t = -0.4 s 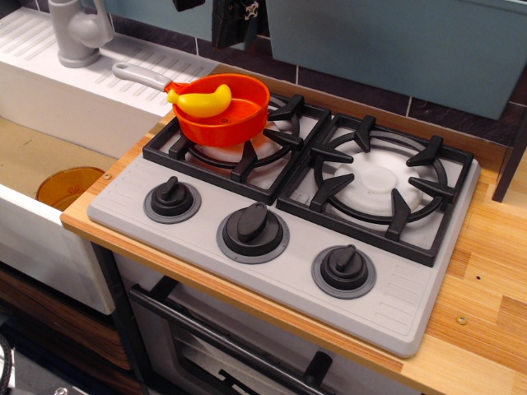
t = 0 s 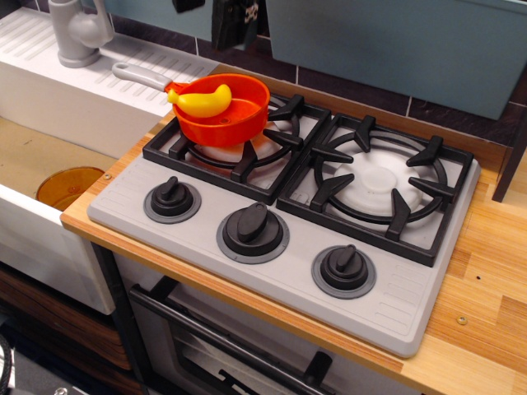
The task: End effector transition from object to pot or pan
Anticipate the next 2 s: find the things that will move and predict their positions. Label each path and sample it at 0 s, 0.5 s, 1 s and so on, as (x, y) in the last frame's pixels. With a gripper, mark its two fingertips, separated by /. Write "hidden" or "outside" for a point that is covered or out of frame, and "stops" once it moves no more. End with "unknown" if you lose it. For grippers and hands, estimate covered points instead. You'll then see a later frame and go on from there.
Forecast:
black robot gripper: (181, 12)/(221, 49) (213, 38)/(255, 74) (230, 48)/(273, 83) (229, 88)/(271, 123) (230, 118)/(273, 157)

